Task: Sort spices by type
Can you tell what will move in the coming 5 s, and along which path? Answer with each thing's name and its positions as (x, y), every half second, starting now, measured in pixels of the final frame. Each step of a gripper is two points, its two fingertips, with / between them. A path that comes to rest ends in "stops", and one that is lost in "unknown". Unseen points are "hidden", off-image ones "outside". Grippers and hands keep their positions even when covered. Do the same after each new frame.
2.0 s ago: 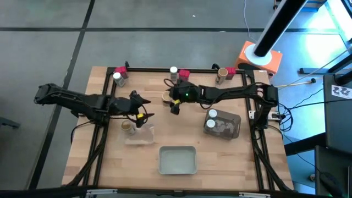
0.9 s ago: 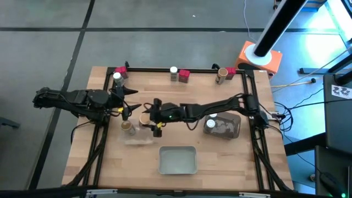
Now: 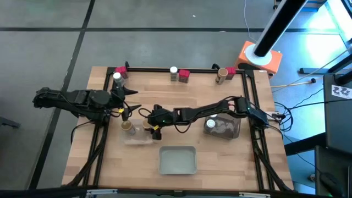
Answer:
robot's left gripper: (138, 92)/(141, 104) (139, 93)/(142, 105) (139, 93)/(142, 105) (139, 93)/(142, 105) (138, 93)/(142, 105) (139, 94)/(143, 106) (143, 93)/(147, 105) (146, 88)/(151, 98) (146, 87)/(153, 96) stops
robot's right gripper: (145, 129)/(146, 119) (144, 129)/(145, 119) (142, 129)/(143, 118) (141, 123)/(143, 112) (143, 117)/(146, 106) (163, 109)/(167, 98) (188, 89)/(195, 80) (208, 75)/(216, 68) (218, 69)/(227, 63) (220, 70)/(229, 66) (218, 73)/(227, 69)

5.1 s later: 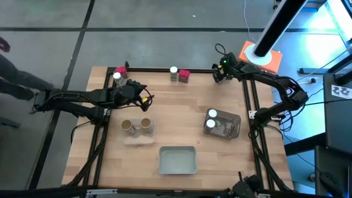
gold-lidded spice jar: (221, 76) (221, 76) (211, 80) (200, 85) (188, 97) (175, 109) (164, 119) (153, 129) (149, 133) stops
robot's left gripper: (147, 86)/(154, 95) (147, 86)/(154, 95) (147, 86)/(154, 95) (147, 86)/(154, 95) (147, 87)/(154, 96) (139, 88)/(145, 96) stops
robot's right gripper: (218, 73)/(227, 70) (218, 74)/(226, 71) (212, 76)/(220, 72) (196, 84)/(201, 78) (184, 97)/(186, 89) (177, 111)/(177, 100) (162, 125)/(161, 114) (149, 135)/(147, 123) (150, 137)/(148, 126) stops

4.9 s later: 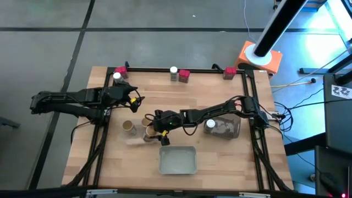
robot's left gripper: (138, 88)/(144, 96) (138, 88)/(144, 96) (138, 88)/(144, 96) (138, 88)/(144, 96) (146, 87)/(152, 96) (155, 84)/(163, 92) (158, 81)/(165, 89) stops
robot's right gripper: (150, 137)/(148, 126) (149, 136)/(148, 125) (151, 138)/(149, 123) (166, 128)/(165, 112) (183, 111)/(186, 97) (193, 94)/(199, 82) (196, 83)/(204, 72) (192, 78)/(198, 68) (185, 78)/(189, 68) (183, 81)/(187, 71) (184, 78)/(186, 73)

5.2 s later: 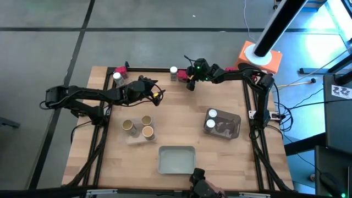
red-lidded spice container: (183, 76) (182, 79) (179, 92) (173, 116) (171, 136) (169, 148) stops
gray rectangular tray: (177, 160) (177, 160) (177, 160) (177, 160) (177, 160) (177, 159) (177, 157) (179, 154) stops
robot's left gripper: (158, 81)/(165, 90) (159, 82)/(165, 91) (160, 89)/(166, 99) stops
robot's right gripper: (183, 79)/(185, 74) (183, 81)/(185, 76) (180, 94)/(181, 88) (174, 119)/(174, 112) (173, 139)/(172, 131) (170, 151)/(169, 144) (170, 153)/(169, 146) (170, 153)/(169, 146) (170, 154)/(169, 145) (174, 153)/(172, 141) (183, 137)/(183, 126)

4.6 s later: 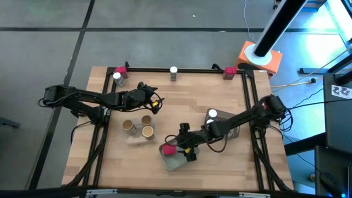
robot's left gripper: (158, 89)/(164, 98) (158, 89)/(164, 98) (158, 89)/(164, 98) (158, 89)/(164, 98) (158, 89)/(164, 98) (158, 89)/(164, 98) (158, 89)/(164, 98) (151, 86)/(158, 95) (146, 82)/(154, 90) (147, 83)/(154, 90) (151, 77)/(159, 83)
robot's right gripper: (177, 151)/(175, 139) (183, 137)/(183, 127) (181, 139)/(181, 130) (181, 137)/(181, 135) (182, 142)/(183, 142) (185, 147)/(185, 146) (186, 150)/(186, 142) (191, 129)/(191, 120) (193, 113)/(194, 105) (186, 99)/(187, 90) (184, 89)/(186, 81)

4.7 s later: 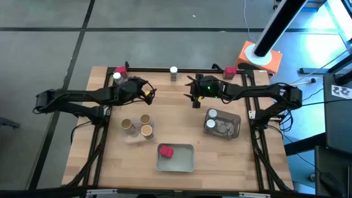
white-capped spice bottle: (174, 74) (174, 74) (174, 74) (174, 74) (174, 74) (174, 74) (174, 74) (175, 74) (180, 79) (189, 90) (204, 97)
robot's left gripper: (148, 82)/(156, 89) (153, 72)/(161, 79) (161, 64)/(168, 71) (167, 63)/(174, 70) (171, 65)/(178, 72) (171, 67)/(179, 73) (173, 68)/(180, 74) (175, 70)/(179, 74) (180, 73)/(183, 78) (189, 83)/(192, 90) (204, 91)/(206, 98)
robot's right gripper: (184, 94)/(185, 85) (185, 89)/(186, 81) (184, 92)/(185, 84) (184, 92)/(186, 84) (185, 92)/(186, 84) (185, 93)/(186, 85) (185, 93)/(186, 85) (185, 93)/(186, 85) (198, 93)/(199, 85) (212, 97)/(213, 89) (221, 97)/(222, 89)

